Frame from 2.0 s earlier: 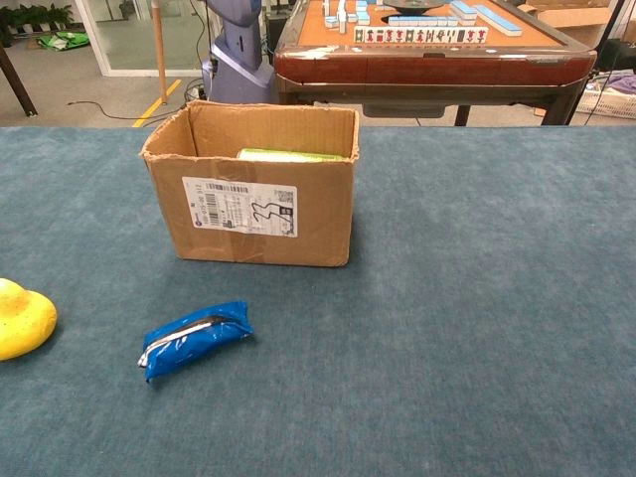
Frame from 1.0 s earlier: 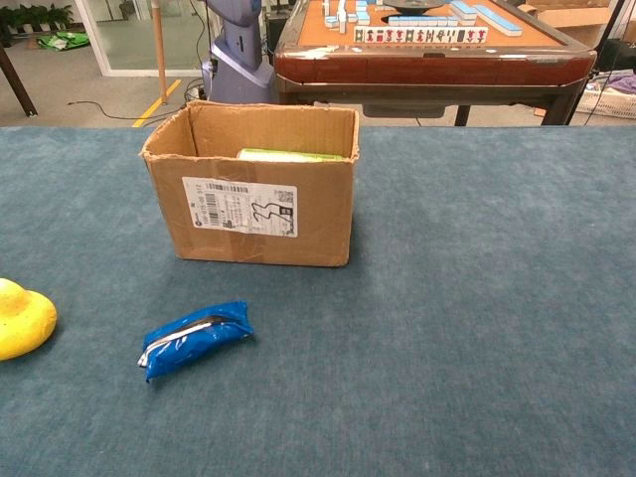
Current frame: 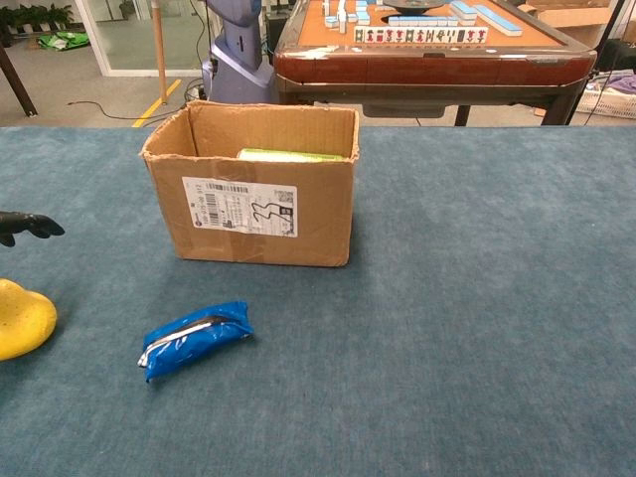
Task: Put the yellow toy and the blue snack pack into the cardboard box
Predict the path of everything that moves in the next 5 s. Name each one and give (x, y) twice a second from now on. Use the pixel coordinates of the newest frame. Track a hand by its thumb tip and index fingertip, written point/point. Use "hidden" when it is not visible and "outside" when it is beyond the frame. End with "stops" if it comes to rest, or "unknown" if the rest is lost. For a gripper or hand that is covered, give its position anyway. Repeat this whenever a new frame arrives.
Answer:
yellow toy pear: (15, 319) (15, 319) (15, 320) (12, 322) (6, 324) (2, 289) (12, 206) (61, 106) (136, 71) (207, 92) (240, 163)
five-fingered robot hand: (0, 343)/(63, 233) (0, 357)/(55, 266) (0, 366)/(44, 293) (0, 366)/(51, 300) (0, 361)/(36, 306) (0, 322)/(25, 273) (14, 239)/(35, 192) (70, 145)/(94, 93) (148, 110)/(168, 58) (217, 129)/(237, 78) (227, 123)/(272, 48)

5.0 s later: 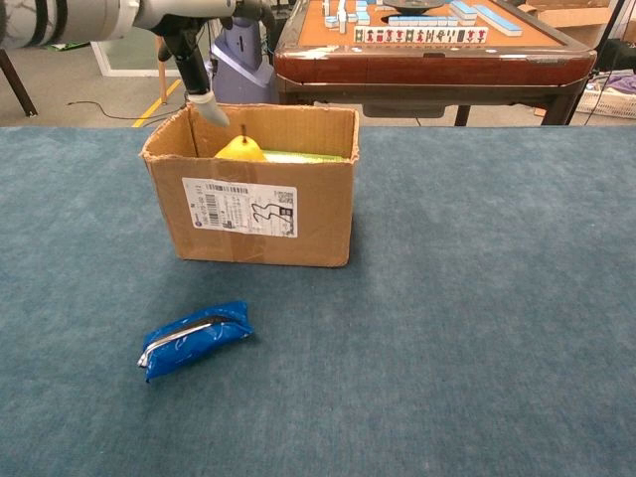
five-fingered robot hand: (227, 123)/(272, 48) (193, 137)/(254, 41) (104, 187)/(179, 86) (46, 255)/(122, 161) (53, 356)/(135, 263) (79, 391)/(163, 283) (127, 383)/(196, 273) (160, 372)/(212, 273) (170, 371)/(216, 277) (165, 370)/(209, 280) (147, 357)/(187, 276)

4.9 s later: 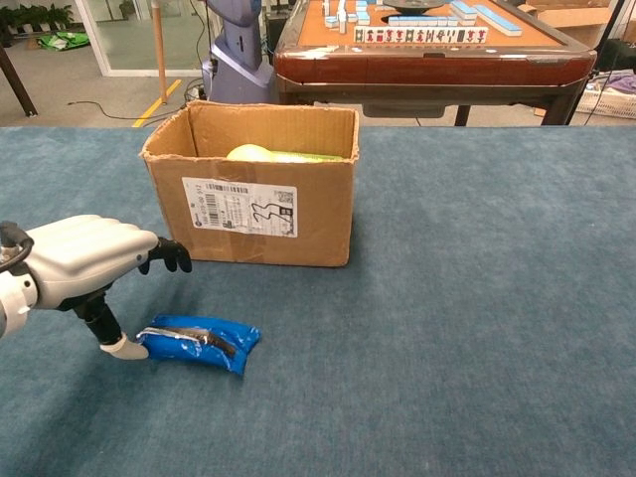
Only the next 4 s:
blue snack pack: (199, 342) (198, 343) (196, 342) (170, 313) (87, 237) (65, 68) (203, 68) (209, 141) (212, 171)
five-fingered robot hand: (147, 354)/(188, 270) (148, 369)/(184, 298) (150, 360)/(175, 312) (123, 323)/(144, 286) (38, 245)/(57, 212) (20, 75)/(24, 44) (163, 72)/(168, 41) (177, 127)/(191, 48) (110, 168)/(133, 92)

